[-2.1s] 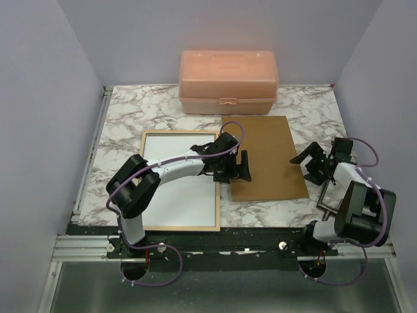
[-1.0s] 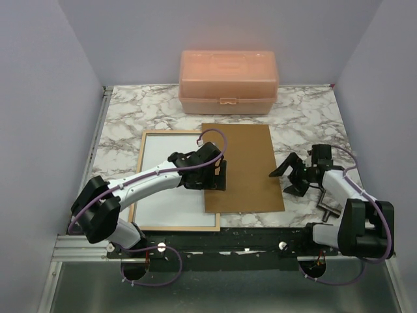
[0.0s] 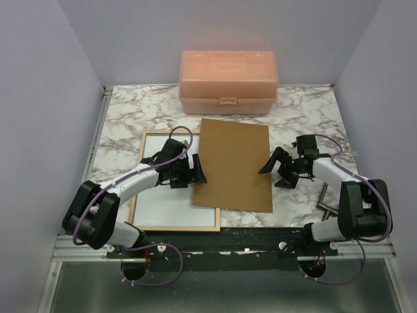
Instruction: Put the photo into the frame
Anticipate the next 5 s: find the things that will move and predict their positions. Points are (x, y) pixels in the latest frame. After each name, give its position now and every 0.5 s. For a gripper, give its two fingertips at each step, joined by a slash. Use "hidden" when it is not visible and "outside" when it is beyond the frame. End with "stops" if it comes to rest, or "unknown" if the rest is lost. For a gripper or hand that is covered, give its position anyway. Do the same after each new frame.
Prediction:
brown backing board: (234, 163) (232, 163) (227, 165) (211, 169) (205, 171) (205, 171) (205, 171) (218, 158) (232, 145) (250, 140) (253, 153)
robot's left gripper: (188, 185)/(206, 181) (198, 172)/(213, 168) (193, 177)/(202, 175) (159, 185)/(180, 182) (150, 183)/(171, 179) (159, 186)/(179, 183) (163, 186)/(182, 182) (167, 183)/(185, 180) (168, 182)/(186, 180) (170, 185)/(189, 183) (173, 188)/(191, 186)
robot's right gripper: (261, 172)/(276, 184) (260, 170)/(275, 183) (249, 173)/(264, 184) (227, 184)/(243, 193) (231, 176)/(246, 185) (234, 168)/(244, 177) (233, 167)/(235, 170) (237, 153)/(238, 153) (257, 134)/(257, 134) (276, 125)/(276, 125) (274, 141)/(275, 141)

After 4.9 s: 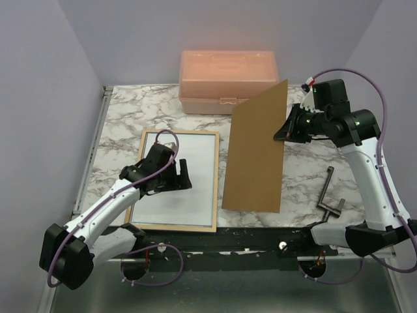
brown backing board: (254, 151) (248, 163) (246, 167) (238, 165) (227, 162) (220, 162) (215, 162) (211, 162) (210, 162) (198, 159) (177, 141)
robot's left gripper: (172, 188)/(191, 185) (174, 190)/(193, 188) (173, 188)/(192, 186) (184, 167)/(204, 165) (203, 160)/(219, 158) (204, 157)/(220, 155) (197, 159)/(215, 157) (191, 158)/(209, 156) (196, 160)/(197, 160) (183, 159)/(183, 159) (153, 145)/(153, 145)
robot's right gripper: (276, 137)/(276, 137) (267, 148)/(267, 148) (254, 141)/(267, 146) (244, 128)/(256, 135) (226, 134)/(233, 142) (217, 136)/(222, 144) (210, 141)/(215, 149) (211, 145)/(218, 153) (213, 150)/(222, 157) (220, 155)/(234, 161) (228, 165)/(246, 170)

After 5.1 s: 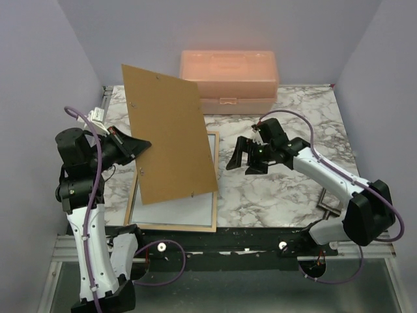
brown backing board: (172, 136) (183, 133) (190, 132) (190, 133) (191, 137) (190, 140) (186, 147) (187, 161) (198, 165) (210, 168) (218, 171)
wooden picture frame: (176, 177) (176, 177) (178, 177) (186, 176) (216, 175) (224, 176) stops
robot's left gripper: (149, 142)/(150, 141) (155, 140)/(156, 140) (157, 141)/(157, 141) (158, 142)/(158, 142) (158, 143)/(158, 143) (159, 145)/(159, 145) (158, 149)/(158, 149) (161, 162)/(161, 162) (173, 162)/(173, 162) (186, 164)/(186, 163) (194, 166)/(194, 166)
robot's right gripper: (228, 167)/(246, 173) (220, 179)/(233, 182) (213, 183)/(217, 184) (225, 180)/(228, 180) (257, 182)/(260, 182) (264, 182)/(267, 181) (257, 175)/(274, 174) (257, 175)/(274, 180) (261, 174)/(274, 183) (259, 176)/(271, 185) (258, 175)/(269, 185)

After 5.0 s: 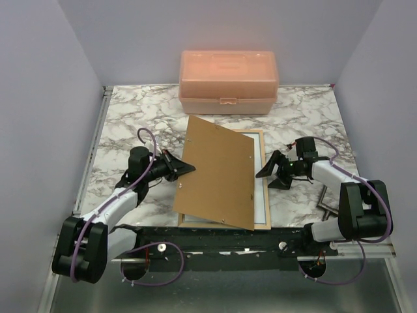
brown backing board: (218, 171) (223, 171) (226, 171) (226, 171) (226, 170) (227, 169) (225, 167) (224, 166) (226, 167) stops
robot's left gripper: (194, 166)/(194, 166) (199, 166)/(199, 165) (202, 167)/(202, 167) (202, 167)/(202, 166) (201, 165)/(202, 165) (204, 164)/(204, 164) (203, 162)/(203, 161) (200, 160)/(200, 159) (204, 161)/(205, 161) (205, 162)/(205, 162) (201, 171)/(207, 167)
robot's right gripper: (258, 175)/(269, 185) (257, 175)/(268, 185) (257, 176)/(268, 186) (258, 176)/(268, 186) (258, 177)/(268, 186) (258, 177)/(269, 186) (261, 179)/(269, 186) (263, 181)/(268, 185) stops

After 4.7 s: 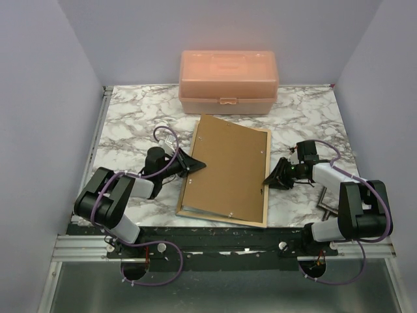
robot's left gripper: (204, 164)/(205, 163) (199, 173)/(208, 168) (197, 175)/(210, 172) (193, 173)/(213, 172) (181, 175)/(203, 176) (178, 179)/(200, 178) (181, 181)/(199, 176) (181, 195)/(200, 190) (171, 205)/(192, 202) (176, 203)/(196, 200) (177, 203)/(198, 200)
robot's right gripper: (264, 182)/(269, 186) (264, 182)/(269, 186) (264, 182)/(269, 186) (264, 182)/(269, 186) (264, 182)/(269, 186) (264, 183)/(269, 187) (260, 183)/(265, 186) (261, 179)/(268, 182) (258, 177)/(269, 183) (255, 180)/(266, 184) (254, 182)/(271, 186)

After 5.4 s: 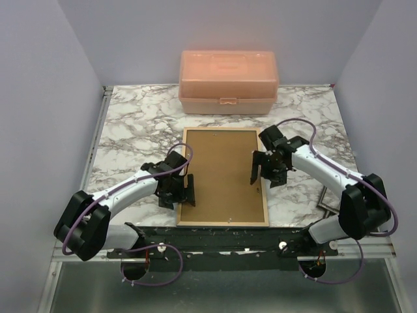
robot's left gripper: (174, 207)/(194, 204) (174, 211)/(190, 208) (175, 211)/(190, 209) (176, 212)/(190, 209) (174, 211)/(193, 208) (173, 206)/(193, 201) (176, 197)/(194, 193) (183, 197)/(199, 193) (183, 198)/(199, 194) (182, 197)/(199, 194) (172, 198)/(191, 194)
robot's right gripper: (252, 183)/(271, 186) (231, 216)/(242, 216) (222, 221)/(232, 221) (213, 218)/(222, 218) (209, 203)/(219, 204) (240, 165)/(256, 170) (260, 180)/(277, 185) (259, 187)/(273, 191) (264, 188)/(269, 189) (267, 188)/(268, 188) (256, 173)/(270, 177)

